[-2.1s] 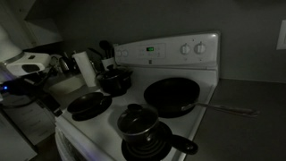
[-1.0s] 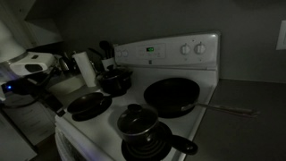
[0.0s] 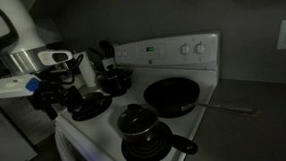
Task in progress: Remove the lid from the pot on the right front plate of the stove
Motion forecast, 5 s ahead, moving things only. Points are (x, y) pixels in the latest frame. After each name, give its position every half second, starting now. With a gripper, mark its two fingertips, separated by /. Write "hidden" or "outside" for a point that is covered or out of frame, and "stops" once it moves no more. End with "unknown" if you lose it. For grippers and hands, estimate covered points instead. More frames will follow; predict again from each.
gripper: (78, 116)/(55, 118) (93, 114)/(67, 120) (110, 107)/(82, 119) (121, 103)/(94, 116) (124, 97)/(100, 111) (138, 91)/(115, 108) (149, 98)/(129, 116) (153, 101)/(135, 118) (150, 103)/(133, 119) (148, 102)/(131, 118) (144, 101)/(129, 116)

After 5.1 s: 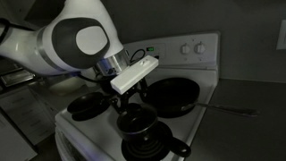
glass lid with black knob: (137, 118) (137, 117) (137, 115) (136, 105) (129, 93) (120, 91) (117, 98) (115, 106) (115, 114) (115, 119) (115, 119)
gripper: (144, 103)/(130, 116) (140, 107)/(133, 114) (139, 105)/(132, 112) (138, 96)/(131, 103) (129, 83)/(123, 89) (120, 82)/(115, 88) (112, 84)/(106, 90) (115, 98)/(108, 103) (117, 108)/(111, 113) (118, 111)/(111, 116) (118, 110)/(109, 117)

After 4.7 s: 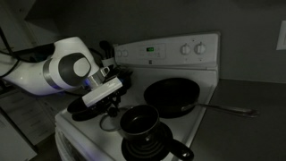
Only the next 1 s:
gripper: (117, 111)/(111, 116) (120, 109)/(107, 118) (120, 98)/(105, 111)

